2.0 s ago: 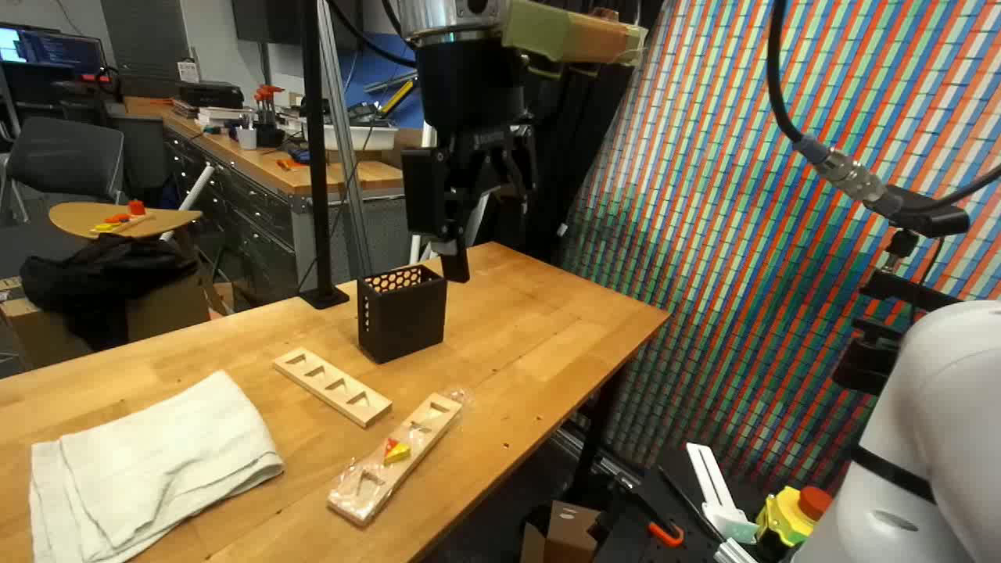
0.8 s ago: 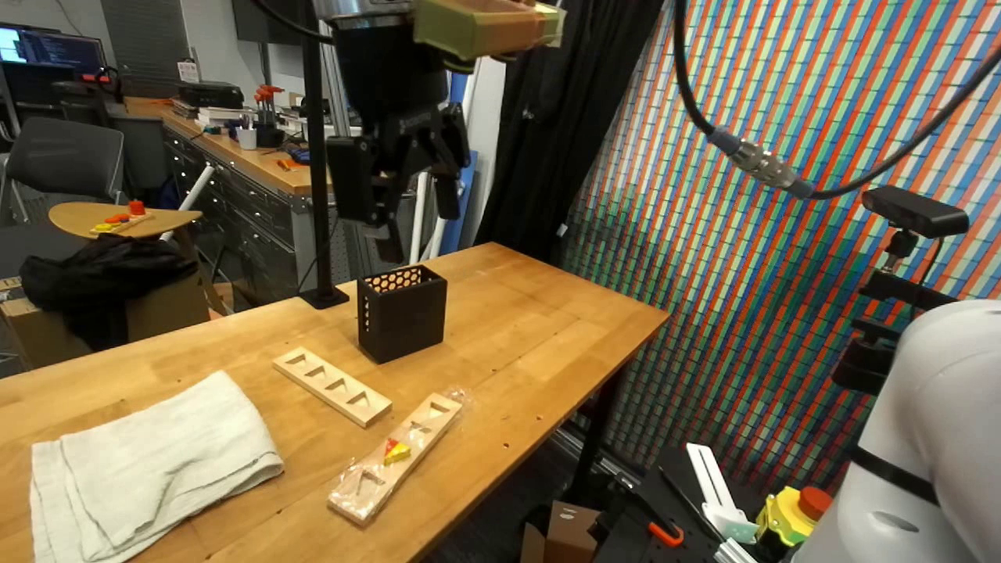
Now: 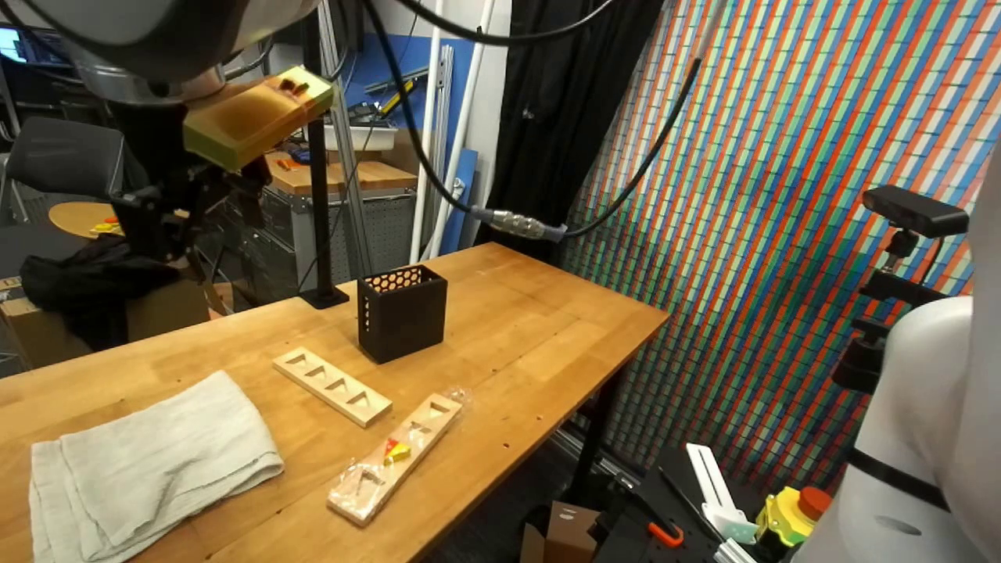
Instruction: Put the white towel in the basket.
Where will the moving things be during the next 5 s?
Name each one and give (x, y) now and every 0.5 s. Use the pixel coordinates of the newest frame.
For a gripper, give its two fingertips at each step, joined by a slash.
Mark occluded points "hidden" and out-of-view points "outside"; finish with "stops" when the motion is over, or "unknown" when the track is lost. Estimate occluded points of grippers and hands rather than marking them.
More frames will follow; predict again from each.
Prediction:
white towel: (147, 468) (147, 468) (147, 468) (144, 471) (125, 482) (115, 486) (144, 463) (185, 351) (283, 263) (360, 236) (393, 239)
gripper: (253, 225)/(199, 274) (198, 288)/(142, 337) (182, 373)/(123, 428) (160, 444)/(93, 508) (132, 464)/(75, 517) (101, 484)/(83, 500) (121, 428)/(112, 435) (172, 331)/(165, 336) (273, 246)/(268, 249) (364, 215)/(360, 218) (398, 219)/(395, 221)

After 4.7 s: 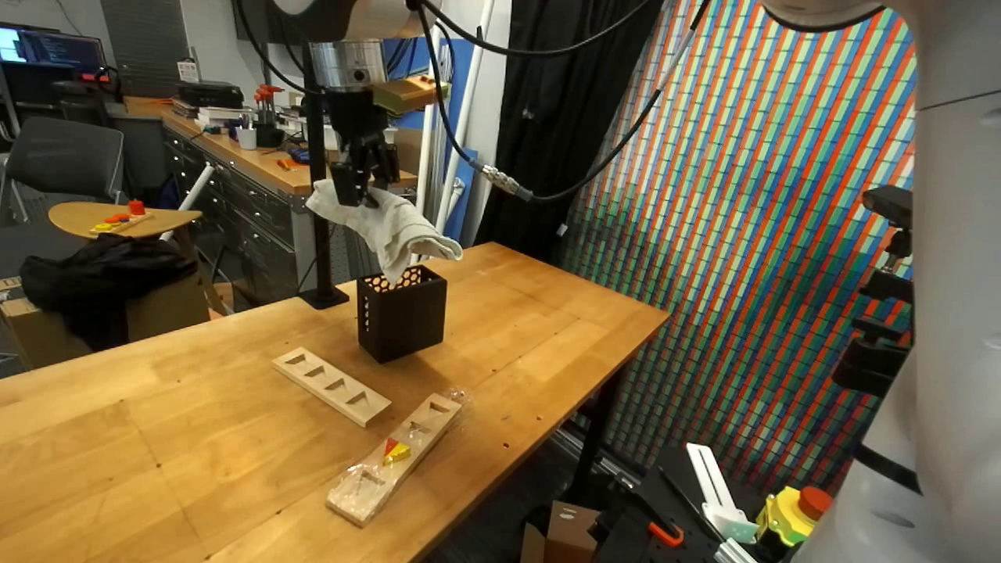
white towel: (386, 227) (396, 245) (403, 271) (405, 294) stops
gripper: (379, 213)/(375, 216) (401, 225)/(398, 228) (400, 262)/(397, 265) (396, 291)/(392, 293) (396, 289)/(392, 291) (399, 297)/(396, 300) (393, 302)/(392, 303) (401, 289)/(387, 296) (402, 288)/(387, 296) (409, 271)/(381, 287) (409, 246)/(382, 263)

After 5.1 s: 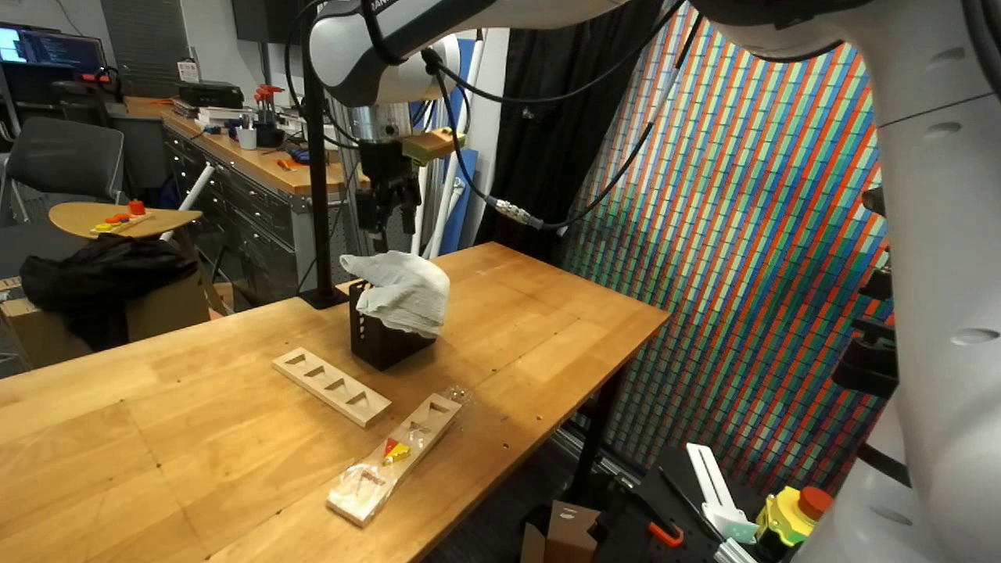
gripper: (411, 234)/(385, 252) (403, 226)/(391, 235) (399, 251)/(399, 251) (397, 278)/(396, 278) (395, 296)/(394, 296) (390, 313)/(390, 313) (389, 314)/(389, 315) (387, 291)/(387, 291) (395, 261)/(395, 261) (397, 262)/(397, 262) (384, 283)/(383, 283)

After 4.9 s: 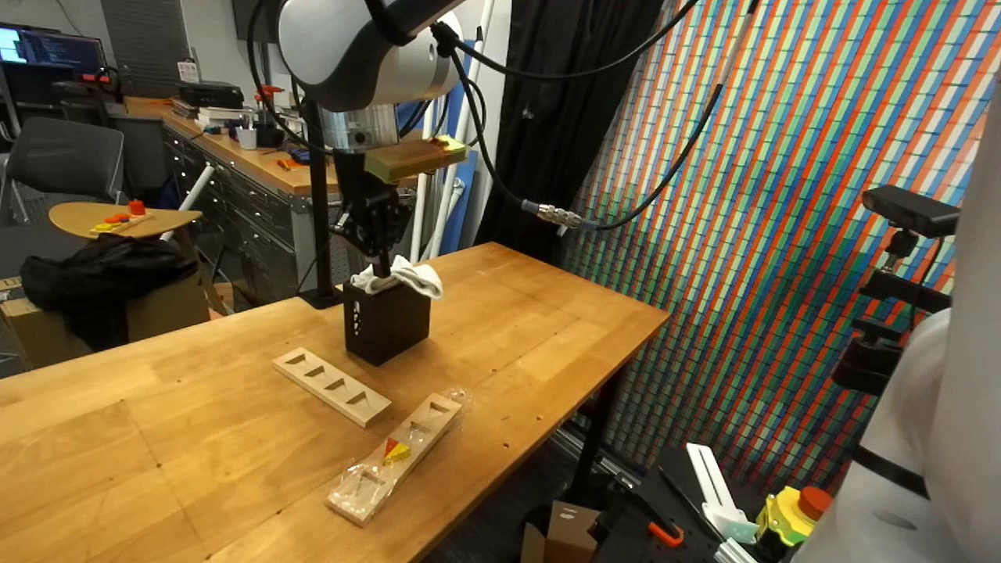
gripper: (385, 274)/(384, 274) (392, 298)/(392, 298) (406, 293)/(406, 293) (399, 283)/(399, 283) (382, 265)/(381, 266) (380, 268)/(380, 268) (392, 285)/(392, 285) (390, 314)/(390, 314) (385, 312)/(385, 313) (377, 270)/(377, 271) (405, 247)/(404, 247)

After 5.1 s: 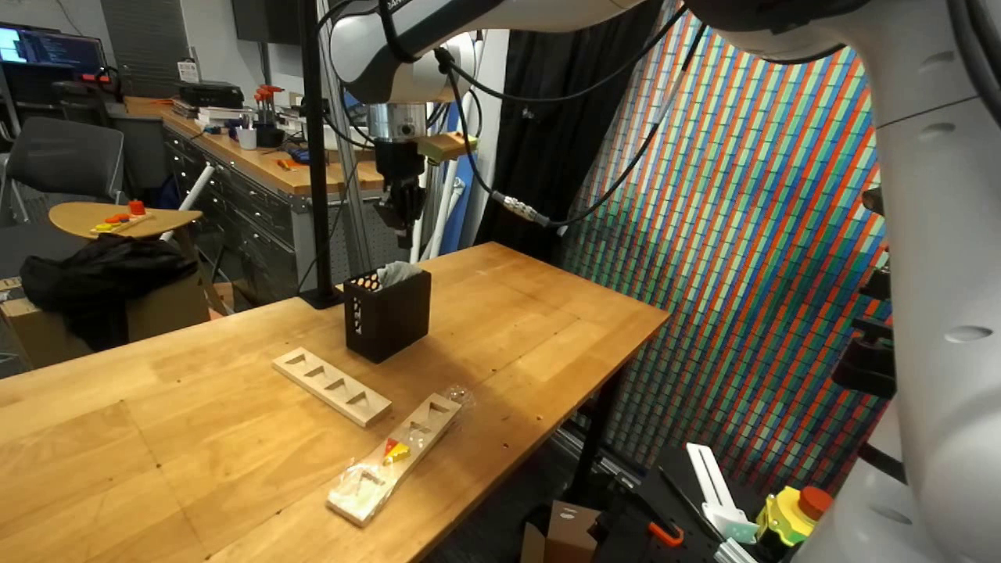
gripper: (408, 247)/(407, 247) (413, 260)/(413, 260) (410, 276)/(409, 276) (389, 282)/(389, 282) (386, 299)/(386, 299) (386, 315)/(386, 316) (383, 318)/(382, 318) (384, 291)/(384, 291) (395, 259)/(395, 259) (399, 259)/(399, 259) (397, 272)/(397, 272)

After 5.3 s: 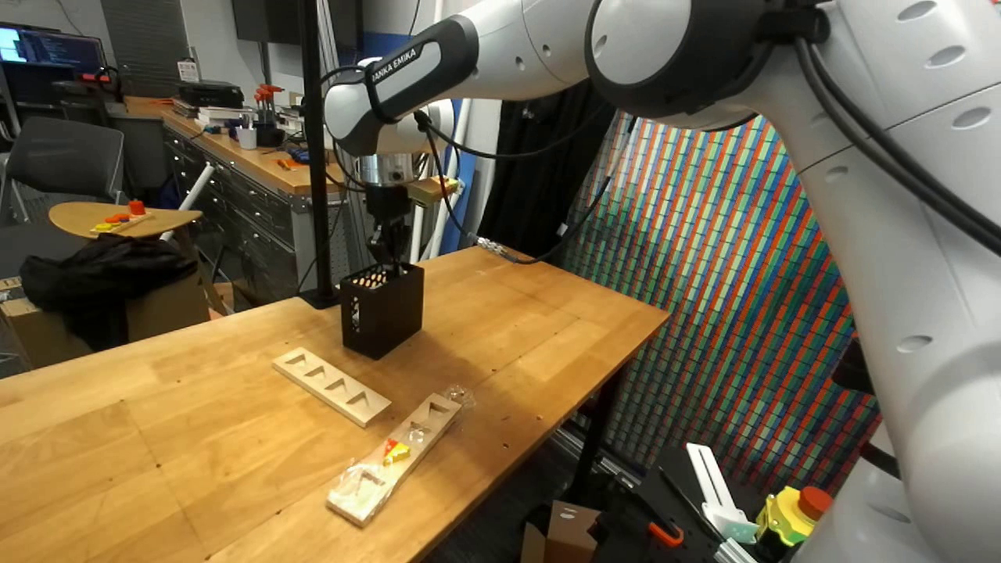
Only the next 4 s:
gripper: (395, 280)/(395, 281) (391, 291)/(391, 292) (387, 299)/(387, 299) (383, 305)/(383, 305) (369, 326)/(369, 326) (369, 324)/(368, 324) (382, 291)/(381, 291) (407, 245)/(407, 246) (415, 240)/(413, 242)

